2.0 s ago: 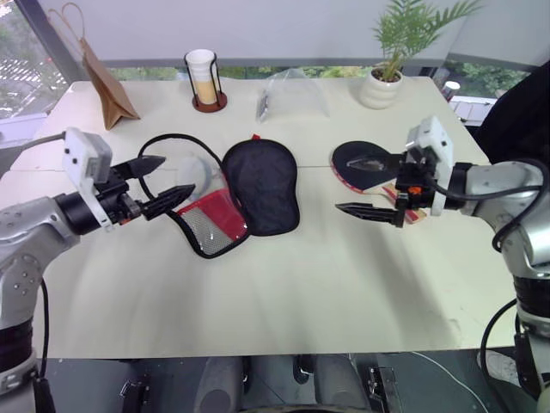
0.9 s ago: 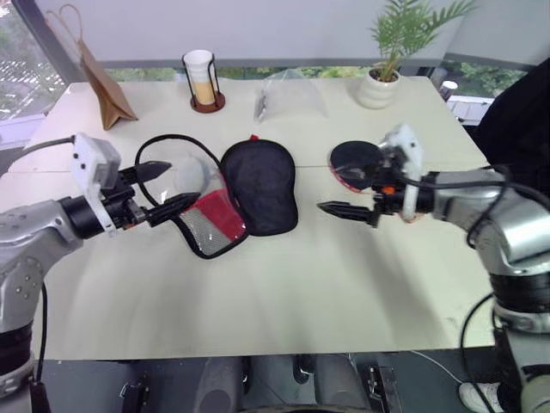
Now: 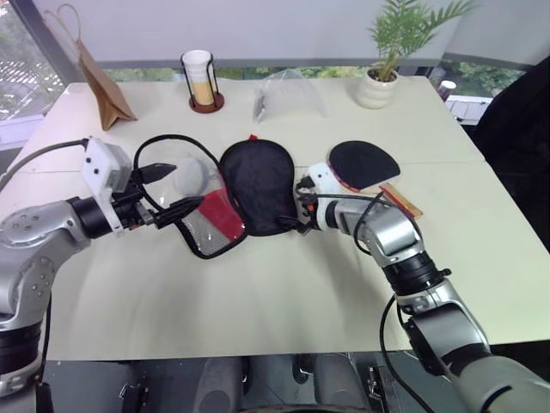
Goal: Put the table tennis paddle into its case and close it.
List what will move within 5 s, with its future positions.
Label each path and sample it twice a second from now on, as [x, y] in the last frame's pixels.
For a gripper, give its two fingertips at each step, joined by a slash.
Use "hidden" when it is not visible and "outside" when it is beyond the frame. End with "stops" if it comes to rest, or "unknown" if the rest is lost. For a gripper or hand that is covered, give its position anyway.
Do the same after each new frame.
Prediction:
black table tennis paddle: [372, 173] [372, 173] [372, 173] [372, 173] [372, 173] [372, 173] [372, 173] [366, 175] [373, 138] [313, 182] [310, 193]
black and red paddle case: [223, 191] [226, 196] [259, 209] [273, 215] [278, 217] [278, 217] [278, 217] [271, 221] stops
blue-grey plush zipper charm: [192, 176] [192, 176] [201, 178] [210, 183] [215, 185] stops
left gripper: [178, 166]/[205, 197] [167, 160]/[197, 191] [169, 156]/[198, 188] [172, 161]/[199, 192] [176, 161]/[203, 192] [180, 159]/[207, 191] [185, 161]/[211, 194] [186, 160]/[211, 194] [198, 157]/[222, 191] [207, 151]/[229, 184] [209, 154]/[229, 188]
right gripper: [290, 194]/[276, 219] [296, 205]/[292, 213] [331, 217]/[328, 221] [345, 219]/[343, 224] [352, 217]/[345, 227] [404, 180]/[378, 196] [407, 194]/[381, 210] [391, 200]/[385, 204] [393, 169]/[388, 174] [339, 213]/[335, 217] [333, 225]/[328, 229]

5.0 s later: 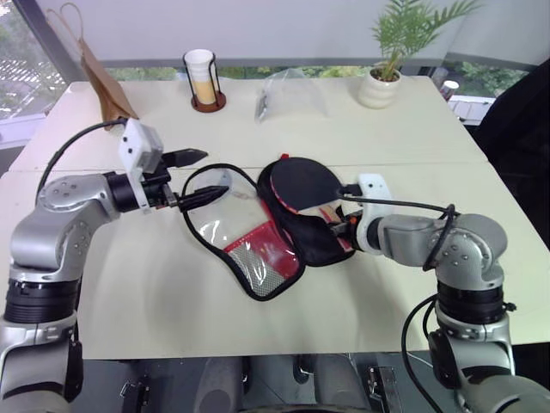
black and red paddle case: [271, 221] [271, 221] [271, 221] [271, 221] [271, 221] [286, 213] [302, 205] [306, 208] stops
left gripper: [209, 154]/[229, 188] [209, 158]/[229, 192] [208, 163]/[229, 195] [191, 164]/[211, 200] [131, 195]/[148, 229] [200, 182]/[211, 218] [269, 168]/[275, 206] [282, 172]/[290, 200] [239, 123]/[262, 152] [183, 149]/[209, 176] [183, 163]/[205, 191]
right gripper: [333, 225]/[328, 229] [324, 225]/[320, 230] [323, 219]/[306, 235] [349, 167]/[324, 194] [345, 166]/[325, 198] [363, 155]/[339, 187] [382, 145]/[353, 176] [353, 153]/[327, 184] [311, 169]/[290, 197] [300, 181]/[281, 204] [304, 186]/[288, 208]

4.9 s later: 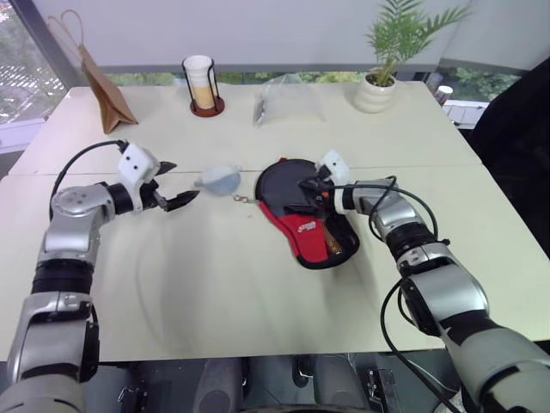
black table tennis paddle: [306, 199] [306, 199] [304, 199] [297, 201] [296, 210] [302, 232] [308, 246] stops
black and red paddle case: [307, 211] [307, 211] [304, 211] [300, 210] [300, 220] [306, 244] [312, 258] stops
blue-grey plush zipper charm: [220, 180] [220, 180] [219, 180] [215, 180] [216, 181] [230, 188] [239, 197] stops
left gripper: [178, 164]/[200, 191] [205, 160]/[223, 190] [231, 157]/[245, 193] [232, 157]/[248, 193] [229, 154]/[247, 189] [228, 152]/[247, 188] [228, 153]/[247, 188] [231, 159]/[249, 195] [217, 159]/[235, 196] [206, 171]/[223, 205] [222, 182]/[237, 213]
right gripper: [298, 183]/[283, 206] [329, 195]/[311, 212] [345, 223]/[332, 232] [330, 222]/[325, 228] [327, 239]/[324, 243] [333, 269]/[331, 274] [342, 285]/[340, 290] [383, 245]/[367, 258] [327, 204]/[316, 231] [298, 210]/[288, 237] [294, 215]/[284, 242]

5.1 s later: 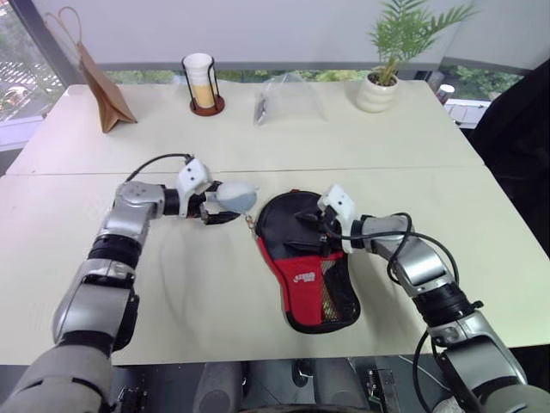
black table tennis paddle: [308, 246] [308, 246] [304, 247] [299, 248] [299, 255] [299, 255] [299, 255] [307, 254] stops
blue-grey plush zipper charm: [235, 197] [240, 194] [267, 180] [301, 163] [336, 173] [339, 189] [339, 187] [348, 184] stops
left gripper: [227, 184]/[242, 214] [239, 196]/[243, 201] [268, 180]/[272, 185] [304, 162]/[307, 167] [338, 173]/[339, 178] [334, 184]/[339, 200] [308, 138]/[324, 155] [279, 168]/[290, 192] [301, 213]/[309, 237] [306, 222]/[313, 250] [306, 222]/[313, 250]
right gripper: [294, 215]/[284, 243] [294, 217]/[284, 245] [283, 218]/[273, 247] [270, 219]/[260, 249] [270, 226]/[260, 256] [270, 225]/[259, 254] [268, 225]/[258, 253] [309, 210]/[297, 237] [370, 162]/[347, 188] [360, 152]/[337, 170] [351, 170]/[333, 187]

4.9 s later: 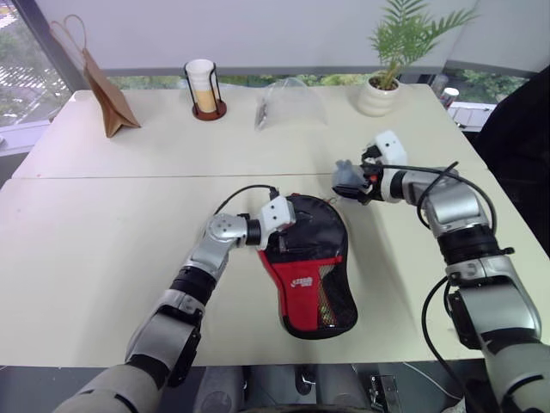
black table tennis paddle: [307, 254] [307, 254] [307, 254] [310, 254] [313, 255] [315, 258] [315, 258] [313, 263] [315, 268] stops
black and red paddle case: [308, 265] [308, 265] [308, 265] [311, 265] [314, 267] [316, 269] [316, 270] [314, 274] [316, 280] stops
blue-grey plush zipper charm: [350, 182] [351, 178] [371, 206] [384, 233] [393, 254] [396, 273] [396, 295] [398, 315] [404, 331] [402, 350] [402, 355]
left gripper: [306, 222]/[313, 250] [307, 222]/[314, 250] [309, 221]/[316, 249] [316, 219]/[322, 244] [322, 219]/[327, 243] [324, 220]/[330, 244] [324, 220]/[329, 243] [322, 225]/[327, 248] stops
right gripper: [352, 167]/[332, 188] [346, 180]/[340, 184] [367, 207]/[363, 212] [382, 235]/[377, 240] [393, 257]/[388, 262] [397, 278]/[393, 283] [398, 299]/[395, 305] [401, 319]/[398, 325] [406, 335]/[404, 341] [405, 352]/[402, 358] [407, 358]/[404, 365]

